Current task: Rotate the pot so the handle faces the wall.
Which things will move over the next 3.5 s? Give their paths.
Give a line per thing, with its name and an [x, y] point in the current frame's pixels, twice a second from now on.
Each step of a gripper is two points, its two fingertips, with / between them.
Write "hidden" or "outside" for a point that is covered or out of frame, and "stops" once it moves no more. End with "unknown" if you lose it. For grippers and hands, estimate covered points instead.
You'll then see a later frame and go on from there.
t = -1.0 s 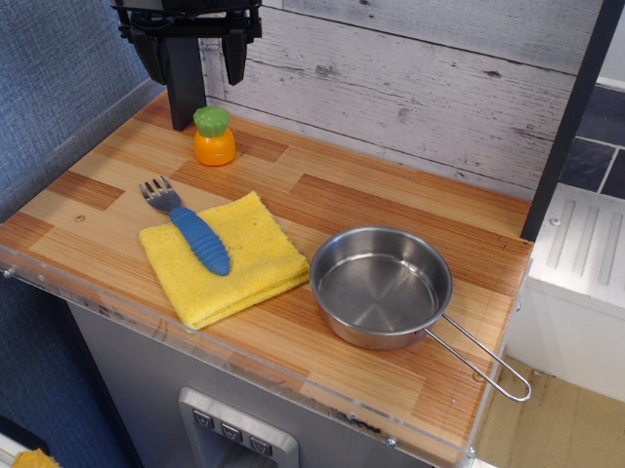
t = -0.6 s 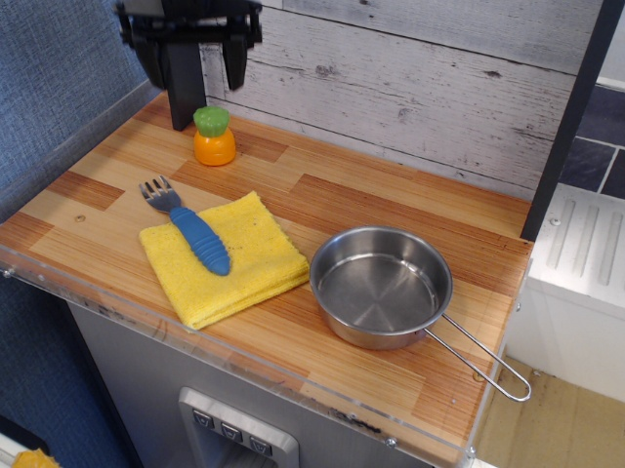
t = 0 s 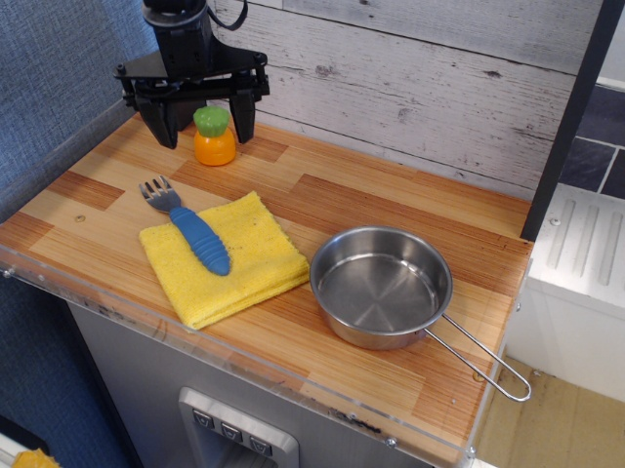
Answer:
steel pot with wire handle: [384, 290] [384, 290] [384, 290] [389, 285] [412, 286] [413, 290] [415, 293] [417, 295]
folded yellow cloth: [223, 259] [223, 259] [223, 259] [223, 259] [224, 260] [226, 259] [236, 253] [236, 253]
black robot gripper: [172, 148]/[245, 143] [216, 195]/[291, 189] [287, 241]/[364, 242] [305, 284]/[380, 290] [290, 299]/[364, 303] [282, 277]/[355, 285] [270, 194]/[350, 199] [274, 145]/[357, 145]

